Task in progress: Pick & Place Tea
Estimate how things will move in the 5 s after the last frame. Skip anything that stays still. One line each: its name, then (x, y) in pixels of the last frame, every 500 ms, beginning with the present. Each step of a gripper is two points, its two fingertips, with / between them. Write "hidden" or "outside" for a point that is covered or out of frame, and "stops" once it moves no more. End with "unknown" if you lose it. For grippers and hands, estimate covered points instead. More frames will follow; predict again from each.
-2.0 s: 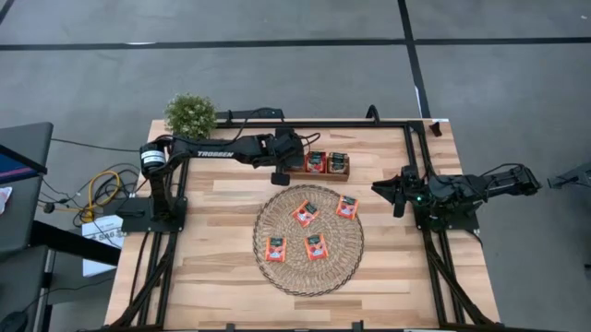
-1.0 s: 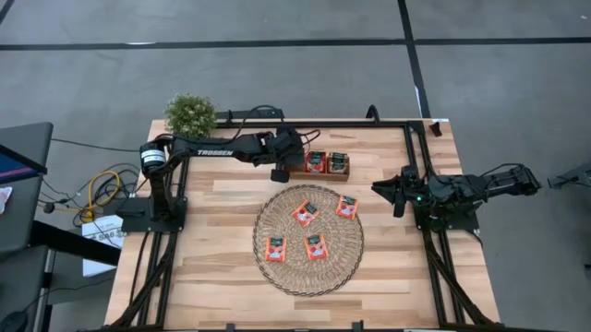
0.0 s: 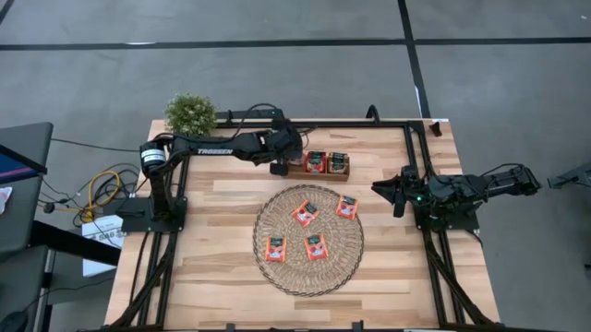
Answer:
orange tea packet: (275, 249) (275, 249) (275, 249) (275, 249) (275, 249) (276, 246) (276, 246) (275, 245) (275, 245) (274, 243) (271, 235)
robot's left gripper: (289, 140)/(289, 146) (272, 179)/(272, 186) (275, 223)/(274, 229) (280, 236)/(279, 242) (278, 232)/(276, 239) (279, 226)/(277, 232) (278, 225)/(277, 232) (278, 225)/(277, 232) (278, 230)/(278, 236) (279, 232)/(278, 233) (270, 216)/(270, 216)

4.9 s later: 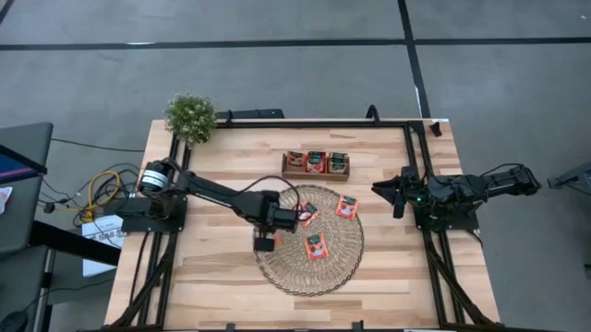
orange tea packet: (271, 235) hidden (315, 164) (317, 163) (313, 163) (306, 161) (304, 161) (302, 161) (299, 161) stops
robot's left gripper: (271, 224)/(271, 224) (284, 169)/(284, 169) (301, 151)/(301, 151) (303, 146)/(303, 146) (298, 148)/(298, 148) (296, 150)/(296, 150) (296, 150)/(296, 150) (297, 151)/(297, 153) (299, 143)/(298, 148) (302, 154)/(301, 160) (311, 208)/(307, 214)

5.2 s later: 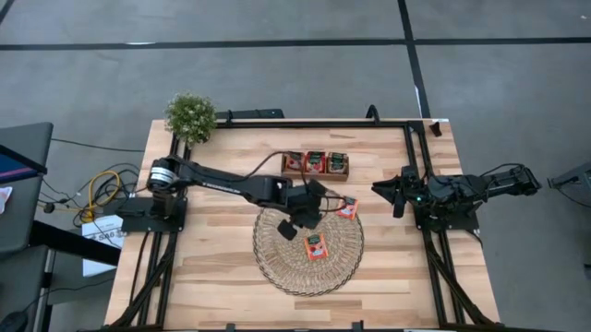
robot's left gripper: (318, 212)/(314, 218) (318, 206)/(315, 211) (316, 206)/(314, 210) (316, 204)/(313, 209) (317, 208)/(312, 215) (311, 207)/(308, 213) (310, 208)/(309, 210) (315, 202)/(314, 204) (314, 198)/(311, 204) stops

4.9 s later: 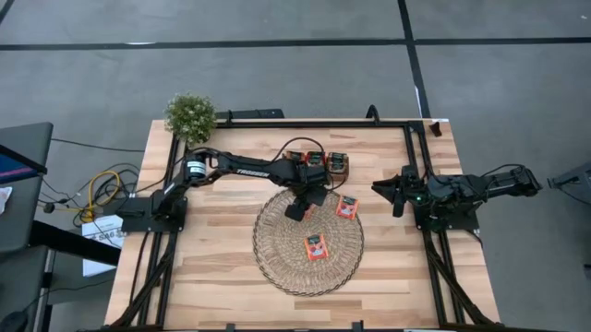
orange tea packet: (307, 207) (307, 200) (307, 196) hidden hidden hidden (299, 160) stops
robot's left gripper: (311, 200)/(308, 207) (309, 198)/(309, 199) (313, 178)/(313, 178) (301, 147)/(301, 147) (302, 151)/(302, 151) (299, 154)/(299, 154) stops

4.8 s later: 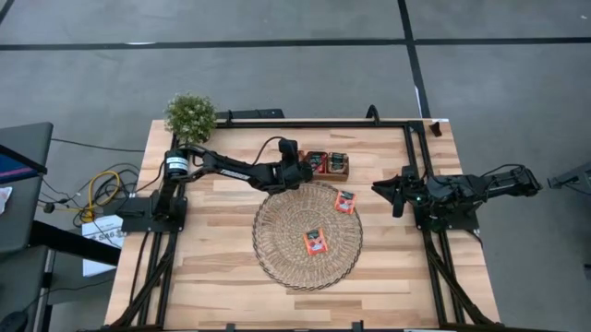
robot's left gripper: (297, 153)/(297, 153) (295, 148)/(295, 152) (298, 153)/(298, 158) (296, 150)/(296, 155) (291, 139)/(292, 144) (254, 167)/(257, 173) (239, 191)/(243, 196) (242, 193)/(246, 197) (241, 187)/(246, 192) stops
robot's right gripper: (371, 187)/(372, 184) (371, 187)/(372, 184) (371, 187)/(372, 184) (371, 187)/(372, 184) (371, 189)/(372, 185) (371, 189)/(371, 187) (363, 200)/(364, 198) (364, 201)/(366, 197) (357, 193)/(360, 189) (354, 200)/(359, 190) (352, 199)/(356, 190)

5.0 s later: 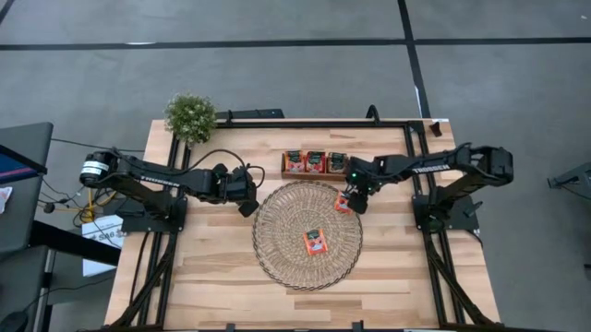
orange tea packet: (345, 202) (345, 202) (344, 202) (349, 198) (354, 190) (337, 167) (304, 161) (293, 160) stops
robot's left gripper: (243, 185)/(247, 190) (243, 185)/(247, 190) (244, 185)/(248, 190) (246, 185)/(250, 189) (256, 186)/(260, 191) (271, 156)/(276, 160) (284, 150)/(288, 154) (282, 159)/(286, 163) (286, 160)/(289, 163) (288, 159)/(288, 160) (289, 159)/(289, 159)
robot's right gripper: (352, 199)/(356, 190) (349, 199)/(353, 190) (352, 201)/(355, 193) (357, 195)/(357, 194) (365, 193)/(365, 193) (341, 162)/(341, 162) (309, 159)/(309, 159) (294, 162)/(294, 162) (294, 162)/(294, 162) (294, 161)/(294, 161) (331, 165)/(331, 160)

